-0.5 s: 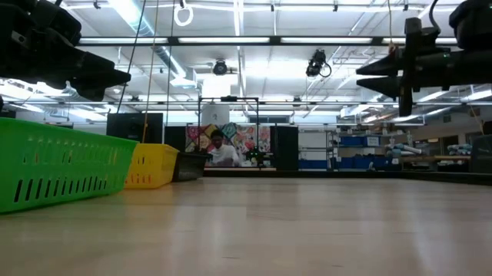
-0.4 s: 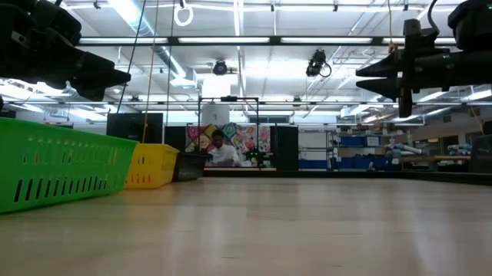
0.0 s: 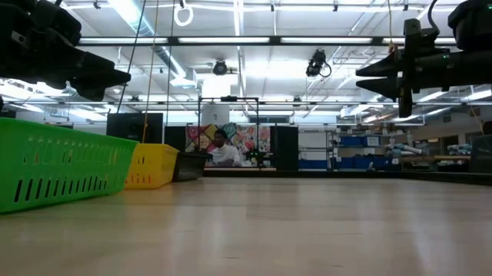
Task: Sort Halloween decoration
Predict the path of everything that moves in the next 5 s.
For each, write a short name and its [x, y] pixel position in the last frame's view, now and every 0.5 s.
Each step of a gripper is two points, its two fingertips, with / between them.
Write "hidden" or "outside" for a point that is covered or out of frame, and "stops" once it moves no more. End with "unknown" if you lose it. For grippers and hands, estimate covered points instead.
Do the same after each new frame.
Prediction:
robot's left gripper: [125, 76]/[113, 68] [129, 79]/[119, 71] [132, 95]/[125, 87] [128, 80]/[120, 71] stops

